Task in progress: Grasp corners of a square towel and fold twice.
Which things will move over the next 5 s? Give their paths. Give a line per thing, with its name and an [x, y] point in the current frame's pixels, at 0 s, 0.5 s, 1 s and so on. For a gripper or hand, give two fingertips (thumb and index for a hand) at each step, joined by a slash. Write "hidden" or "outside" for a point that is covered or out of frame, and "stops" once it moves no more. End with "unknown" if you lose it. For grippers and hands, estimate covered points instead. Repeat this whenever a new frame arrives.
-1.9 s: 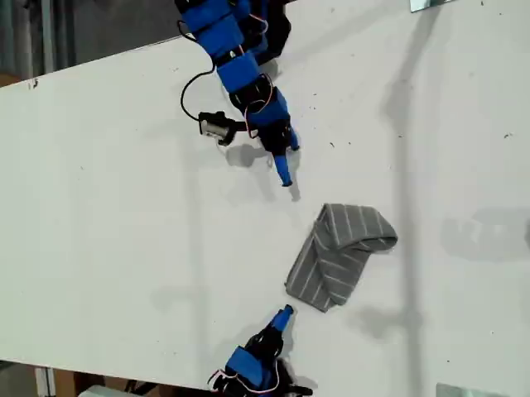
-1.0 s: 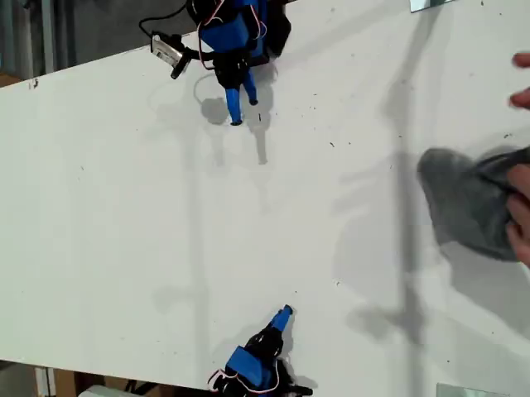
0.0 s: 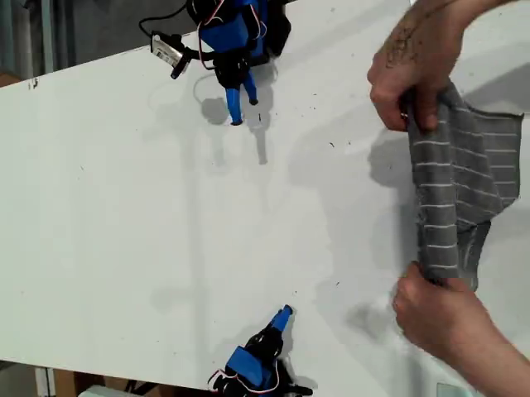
grey striped towel: [458, 180] [356, 181] [312, 198] stops
hand on the left: [443, 280]/[416, 264] [292, 254]/[286, 271] [358, 247]/[327, 249] [496, 255]/[475, 276] outside outside outside outside outside outside outside
hand on the right: [429, 127]/[405, 128] [308, 135]/[264, 134] [349, 170]/[302, 169] outside outside outside outside outside outside outside outside
robot's left gripper: [288, 309]/[283, 310] [288, 309]/[283, 310] [288, 309]/[283, 310] [288, 309]/[283, 310] [288, 309]/[283, 310] [274, 302]/[270, 304] [276, 302]/[277, 307] [268, 301]/[268, 301] [268, 301]/[268, 301] [268, 301]/[269, 305] [296, 305]/[296, 313]
robot's right gripper: [254, 96]/[246, 127] [254, 96]/[246, 127] [254, 96]/[246, 127] [254, 96]/[246, 127] [254, 96]/[246, 127] [254, 96]/[246, 127] [246, 100]/[233, 131] [248, 102]/[240, 133] [256, 104]/[254, 110] [257, 101]/[258, 113] [336, 97]/[359, 121]

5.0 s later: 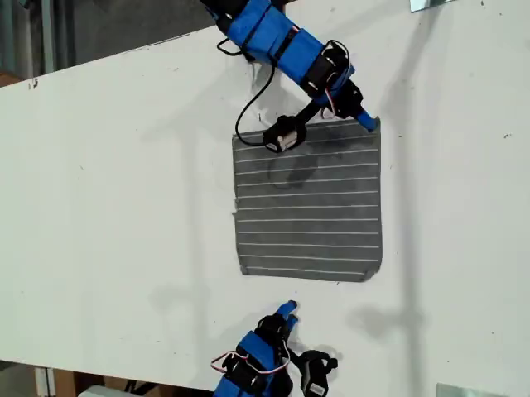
grey striped towel: [308, 200] [307, 202] [307, 203] [306, 203] [306, 203] [307, 203] [307, 203] [307, 204] [308, 206] [280, 207] [260, 206]
robot's left gripper: [296, 305]/[296, 313] [304, 301]/[304, 309] [308, 302]/[307, 310] [316, 294]/[313, 304] [350, 274]/[343, 284] [376, 274]/[368, 284] [380, 270]/[372, 280] [379, 267]/[378, 268] [373, 259]/[372, 259] [296, 259]/[295, 260] [246, 261]/[246, 261]
robot's right gripper: [336, 97]/[359, 121] [356, 117]/[379, 138] [348, 138]/[361, 150] [347, 143]/[348, 143] [348, 141]/[349, 141] [349, 140]/[349, 141] [349, 140]/[350, 140] [352, 137]/[352, 138] [346, 129]/[346, 130] [279, 146]/[280, 147] [226, 151]/[227, 152]

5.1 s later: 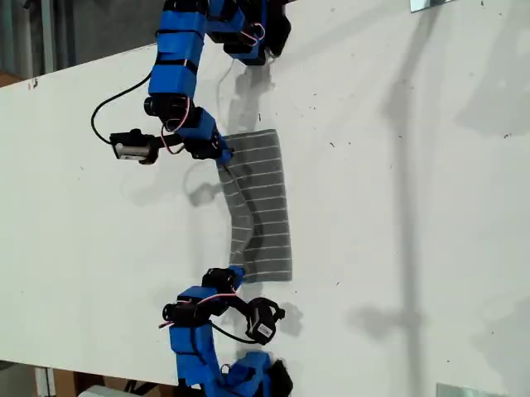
grey striped towel: [258, 206] [246, 209] [250, 209] [256, 208] [256, 208] [255, 208] [254, 199] [253, 185] [253, 171] [250, 166] [245, 164]
robot's left gripper: [241, 260]/[241, 261] [215, 269]/[215, 269] [240, 265]/[240, 266] [262, 264]/[262, 265] [269, 265]/[266, 272] [254, 285]/[249, 302] [259, 306]/[257, 322] [272, 315]/[275, 326] [275, 313]/[277, 323] [272, 308]/[274, 316] [271, 307]/[272, 315]
robot's right gripper: [222, 151]/[222, 152] [215, 147]/[215, 148] [231, 142]/[231, 143] [258, 131]/[258, 131] [261, 132]/[266, 147] [252, 126]/[261, 151] [244, 124]/[253, 150] [252, 135]/[256, 145] [255, 103]/[255, 104] [247, 82]/[247, 82] [230, 107]/[230, 108]

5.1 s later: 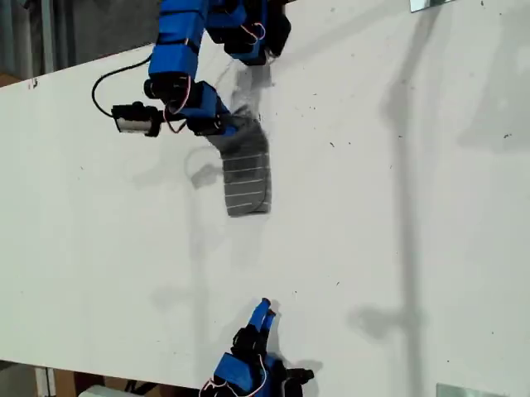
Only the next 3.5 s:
grey striped towel: [244, 164] [246, 176] [248, 186] stops
robot's right gripper: [228, 126]/[229, 127] [236, 177]/[237, 178] [240, 186]/[241, 189] [234, 187]/[245, 205] [269, 124]/[275, 148] [287, 110]/[286, 131] [266, 97]/[260, 115] [271, 94]/[267, 112]

